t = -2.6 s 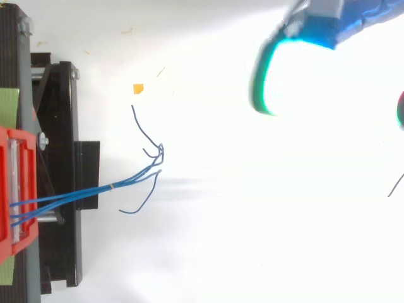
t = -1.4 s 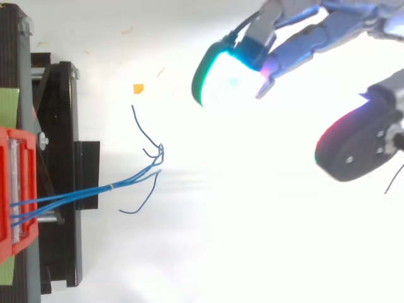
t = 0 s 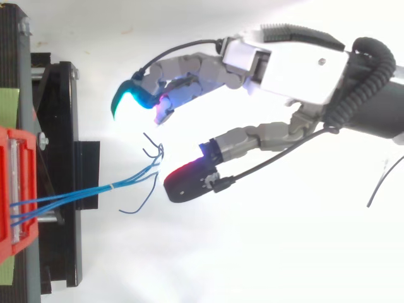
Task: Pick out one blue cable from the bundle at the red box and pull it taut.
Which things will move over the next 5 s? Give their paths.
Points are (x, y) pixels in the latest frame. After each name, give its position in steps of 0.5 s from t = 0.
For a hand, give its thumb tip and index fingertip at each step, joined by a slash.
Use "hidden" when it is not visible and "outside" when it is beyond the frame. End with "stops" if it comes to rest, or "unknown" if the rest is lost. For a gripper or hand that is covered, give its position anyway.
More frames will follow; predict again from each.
blue cable: (120, 182) (120, 182) (120, 182) (121, 185) (123, 189) (124, 194) (126, 201) (127, 209) (131, 218) (136, 215) (136, 195)
blue cable: (102, 189) (102, 189) (102, 189) (104, 191) (107, 195) (110, 199) (113, 205) (115, 214) (120, 223) (125, 217) (126, 200)
blue cable: (114, 187) (114, 187) (114, 187) (114, 190) (116, 194) (117, 198) (118, 206) (120, 215) (124, 224) (128, 219) (129, 202)
robot hand: (163, 193)/(130, 133) (151, 213)/(117, 155) (139, 233)/(103, 178) (131, 240)/(98, 193) (126, 239)/(99, 203) (121, 238)/(99, 213) (119, 243)/(103, 224) (120, 251)/(109, 235) (124, 261)/(115, 246) (142, 262)/(124, 241) (140, 232)/(124, 224)

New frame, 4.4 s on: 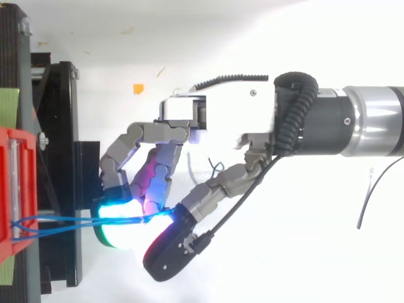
blue cable: (136, 218) (136, 199) (138, 193) (140, 191) (142, 189) stops
blue cable: (125, 221) (126, 204) (127, 199) (129, 197) (130, 195) (128, 194) stops
blue cable: (128, 223) (129, 205) (130, 200) (132, 198) (133, 196) (132, 195) (132, 193) (132, 193) (133, 196) stops
robot hand: (142, 268)/(124, 245) (140, 238)/(124, 228) (144, 237)/(125, 223) (149, 243)/(125, 221) (155, 250)/(126, 219) (153, 249)/(126, 218) (148, 244)/(129, 215) (145, 239)/(130, 214) (145, 232)/(117, 217) (134, 227)/(118, 217) (139, 232)/(127, 214)

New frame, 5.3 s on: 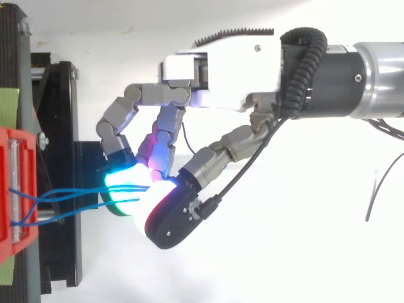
blue cable: (128, 190) (129, 189) (133, 190) (132, 189) (132, 188) (133, 188) (133, 192) (131, 197) (128, 199) (133, 202) (137, 199)
blue cable: (133, 200) (134, 201) (136, 206) (136, 208) (135, 211) (122, 225) (75, 244) (93, 227) (93, 234) (83, 245) (95, 234)
robot hand: (145, 237)/(134, 212) (152, 242)/(134, 211) (163, 251)/(121, 217) (151, 243)/(124, 215) (145, 238)/(127, 214) (160, 246)/(131, 215) (163, 248)/(122, 216) (142, 229)/(114, 216) (137, 228)/(120, 218) (146, 234)/(122, 220) (130, 218)/(124, 219)

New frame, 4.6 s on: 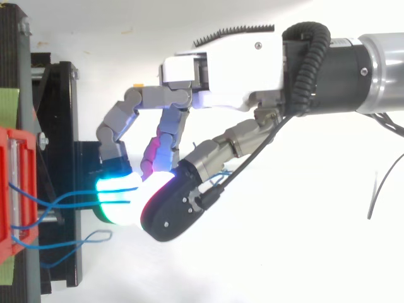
blue cable: (144, 188) (146, 186) (146, 185) (148, 181) stops
blue cable: (133, 202) (138, 199) (138, 198) (141, 214) (142, 220) (141, 219) (141, 217) (143, 216) (142, 215) (140, 214) (139, 213)
blue cable: (86, 241) (97, 232) (97, 231) (85, 240) (81, 243) (83, 242) (82, 242) (80, 242) (77, 242) (80, 242) (82, 241)
robot hand: (141, 229)/(120, 221) (128, 215)/(126, 218) (133, 228)/(126, 217) (150, 240)/(130, 217) (159, 246)/(132, 217) (150, 238)/(128, 218) (136, 220)/(127, 217) (122, 201)/(128, 215) (128, 208)/(128, 213) (137, 214)/(134, 212) (145, 220)/(140, 210)

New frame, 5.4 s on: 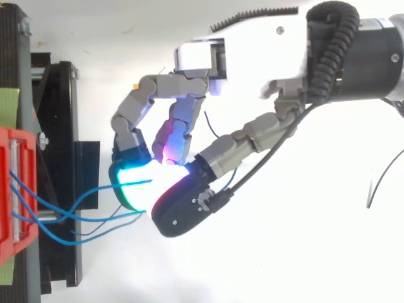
blue cable: (150, 181) (159, 190) (162, 192) (163, 190) (164, 190) (164, 191) (165, 192) (165, 193) (166, 194) (168, 191) (171, 189)
blue cable: (138, 213) (106, 232) (77, 237) (78, 237) (78, 237) (77, 237) (79, 236) (84, 235) (88, 234) stops
blue cable: (85, 240) (77, 236) (71, 236) (71, 236) (71, 235) (71, 235) (72, 234) (75, 233) (78, 232) stops
robot hand: (152, 225)/(145, 208) (172, 230)/(166, 211) (171, 223)/(167, 212) (160, 208)/(165, 211) (160, 209)/(166, 210) (161, 211)/(167, 209) (164, 212)/(166, 209) (168, 214)/(163, 210) (171, 216)/(160, 210) (172, 212)/(159, 209) (172, 208)/(159, 209)

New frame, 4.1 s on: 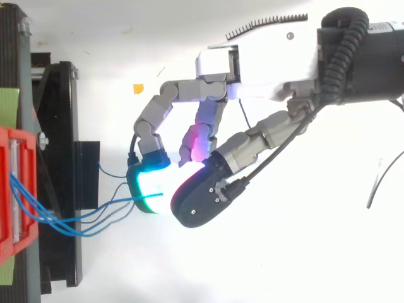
blue cable: (166, 194) (169, 191) (171, 188) (174, 186) (174, 188) (174, 190) (174, 190) (174, 190) (174, 190) (177, 190) (184, 189)
blue cable: (89, 234) (90, 234) (90, 235) (91, 235) (91, 234) (90, 233) (90, 232) (90, 232) (90, 231) (96, 216) (105, 194)
blue cable: (79, 232) (79, 232) (80, 232) (80, 232) (80, 231) (80, 231) (79, 231) (79, 230) (79, 230) (87, 217) (99, 198)
robot hand: (172, 216)/(159, 210) (172, 211)/(159, 209) (172, 207)/(159, 208) (173, 204)/(159, 208) (175, 206)/(161, 208) (176, 209)/(164, 208) (177, 209)/(164, 207) (177, 208)/(165, 207) (177, 208)/(165, 206) (190, 205)/(178, 203) (208, 199)/(199, 198)

